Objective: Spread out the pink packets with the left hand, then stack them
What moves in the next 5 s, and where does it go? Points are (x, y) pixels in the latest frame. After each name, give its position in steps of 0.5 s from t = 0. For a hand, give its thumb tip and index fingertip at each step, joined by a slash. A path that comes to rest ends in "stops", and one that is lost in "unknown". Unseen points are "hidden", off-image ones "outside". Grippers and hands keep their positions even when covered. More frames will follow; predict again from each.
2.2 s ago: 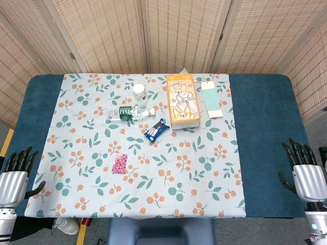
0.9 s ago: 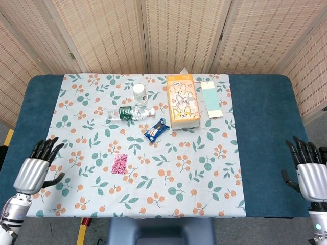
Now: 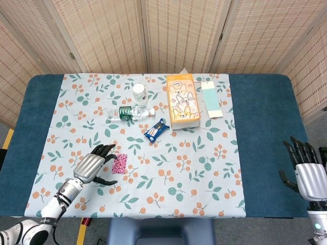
pink patterned packet: (120, 164) (120, 164) (120, 164) (121, 164) (128, 165) (131, 166) (131, 166) (133, 166) (138, 166) stops
pink patterned packet: (120, 164) (120, 164) (120, 164) (120, 164) (123, 164) (124, 165) (124, 165) (124, 165) stops
left robot hand: (117, 182)/(117, 158) (122, 176)/(116, 160) (122, 177)/(116, 161) (124, 179)/(118, 162) (134, 183)/(128, 164) (140, 185)/(133, 165) (132, 182)/(126, 163) (133, 183)/(127, 165) (139, 183)/(133, 165) (140, 181)/(134, 162) (135, 178)/(129, 160)
right robot hand: (281, 171)/(284, 141) (279, 173)/(282, 142) (278, 173)/(282, 143) (279, 173)/(283, 143) (282, 174)/(285, 144) (284, 174)/(288, 144) (283, 173)/(287, 144) (283, 174)/(287, 144) (286, 174)/(290, 145) stops

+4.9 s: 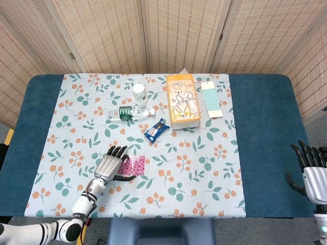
pink patterned packet: (126, 165) (126, 168) (125, 177) (124, 183) (125, 182) (124, 184) (123, 187) stops
left robot hand: (135, 177)/(129, 158) (134, 184)/(128, 165) (132, 194)/(127, 173) (132, 197)/(127, 175) (132, 192)/(127, 171) (133, 194)/(128, 173) (133, 196)/(129, 173) (128, 187)/(126, 164) (116, 174)/(122, 152) stops

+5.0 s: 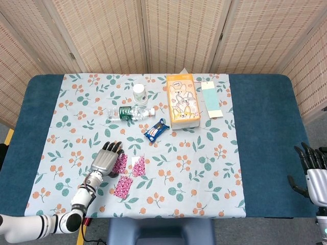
pink patterned packet: (120, 164) (120, 164) (120, 164) (119, 163) (118, 164) (119, 167) (129, 167) (136, 166) stops
left robot hand: (118, 175)/(123, 152) (118, 174)/(122, 152) (118, 174)/(122, 152) (117, 173)/(121, 151) (115, 174)/(120, 152) (115, 177)/(120, 155) (125, 177)/(130, 155) (130, 176)/(135, 153) (131, 176)/(136, 153) (133, 177)/(137, 152) (130, 178)/(136, 151)
right robot hand: (289, 176)/(295, 146) (289, 176)/(295, 146) (290, 176)/(296, 147) (290, 176)/(296, 147) (290, 176)/(296, 146) (290, 175)/(296, 146) (292, 176)/(299, 147) (294, 177)/(301, 148) stops

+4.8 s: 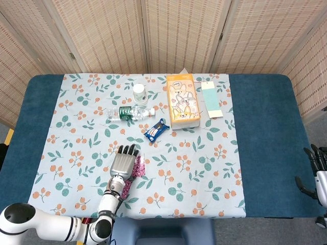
pink patterned packet: (123, 187) (123, 187) (123, 187) (123, 187) (123, 187) (123, 187) (123, 187) (123, 187) (124, 184) (129, 176) (136, 168)
left robot hand: (133, 178)/(138, 151) (125, 178)/(132, 152) (119, 192)/(130, 169) (118, 197)/(130, 174) (117, 198)/(129, 175) (117, 198)/(128, 176) (117, 198)/(128, 176) (118, 198)/(128, 176) (118, 194)/(127, 172) (124, 186)/(131, 164) (132, 178)/(136, 155)

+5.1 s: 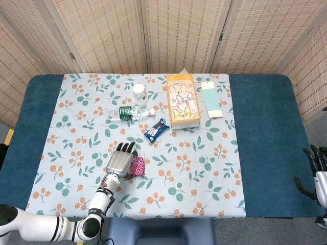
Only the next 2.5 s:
left robot hand: (133, 176)/(137, 154) (133, 176)/(137, 154) (131, 178)/(137, 154) (132, 178)/(138, 154) (132, 177)/(137, 151) (129, 173)/(134, 145)

